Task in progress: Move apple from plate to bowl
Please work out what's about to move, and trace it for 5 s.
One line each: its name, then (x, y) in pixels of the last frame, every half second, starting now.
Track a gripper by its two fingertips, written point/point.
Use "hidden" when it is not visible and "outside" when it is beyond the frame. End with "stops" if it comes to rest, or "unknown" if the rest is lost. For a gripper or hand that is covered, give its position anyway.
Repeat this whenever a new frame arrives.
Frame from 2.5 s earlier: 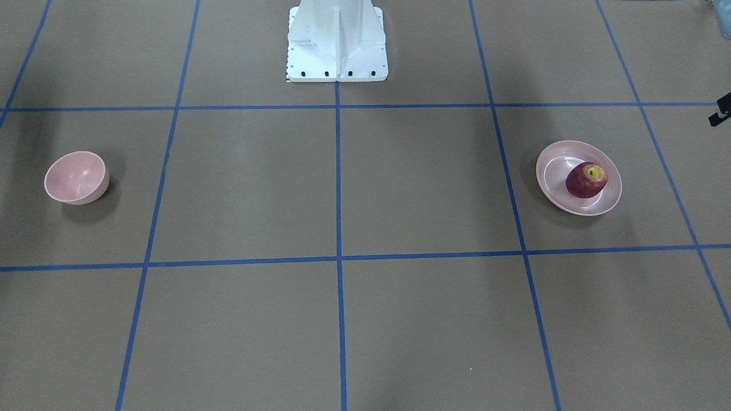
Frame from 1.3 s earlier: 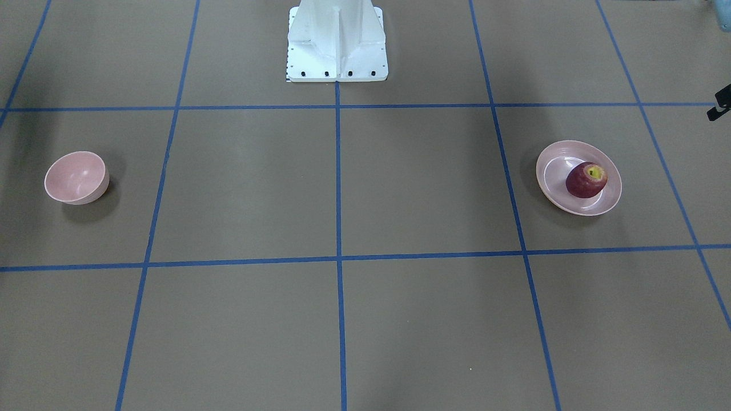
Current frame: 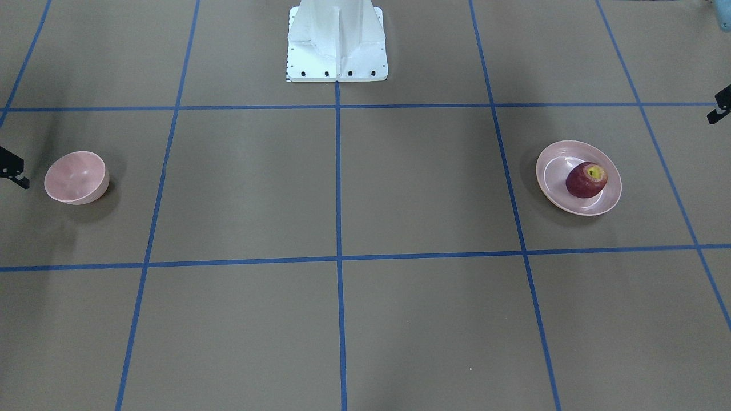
small pink bowl: (77, 178) (77, 178) (90, 180) (132, 186) (174, 193) (216, 199) (261, 207) (306, 215) (345, 223) (342, 229) (342, 229)
robot's left gripper: outside/(711, 121) outside/(711, 121) outside/(712, 121) outside/(714, 131) outside/(718, 143) outside/(701, 151) (676, 161)/(639, 155) (654, 159)/(618, 156) (638, 161)/(601, 159) (620, 163)/(583, 162) (613, 169)/(577, 168)
robot's right gripper: (25, 186)/outside (56, 186)/(12, 199) (70, 184)/(33, 196) (60, 191)/(57, 192) (82, 197)/(81, 198) (213, 206)/(212, 206) (309, 207)/(308, 207) (325, 216)/(323, 216) (319, 225)/(317, 225) (322, 229)/(308, 228) (299, 219)/(259, 219)

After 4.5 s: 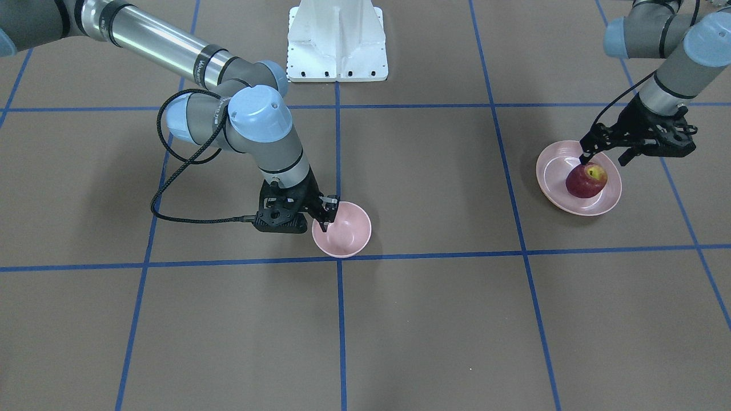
red apple: (586, 179) (586, 179) (586, 179) (585, 179) (578, 172) (540, 160) (442, 185) (363, 208) (342, 224) stops
robot's left gripper: (620, 163)/(583, 162) (613, 169)/(577, 168) (611, 183)/(574, 183) (603, 182)/(567, 181) (595, 179)/(565, 178) (562, 153)/(530, 151) (448, 162)/(413, 165) (377, 211)/(341, 218) (356, 222)/(322, 229) stops
robot's right gripper: (322, 229)/(308, 228) (298, 219)/(258, 219) (272, 218)/(232, 218) (265, 219)/(224, 220) (248, 214)/(207, 215) (201, 208)/(159, 210) (116, 212)/(70, 219) (84, 214)/(36, 222) stops

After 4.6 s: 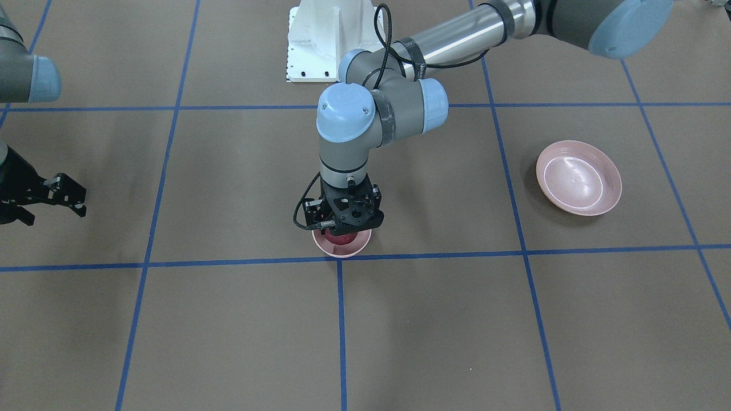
robot's left gripper: (359, 222)/(324, 229) (362, 222)/(322, 230) (402, 191)/(360, 195) (562, 154)/(517, 152) (693, 155)/(648, 147) outside/(694, 139) outside/(700, 138) outside/(713, 130) outside outside/(725, 122) outside/(717, 119)
robot's right gripper: (83, 213)/(34, 222) (83, 213)/(35, 222) (60, 205)/(12, 214) outside outside outside outside outside outside outside outside

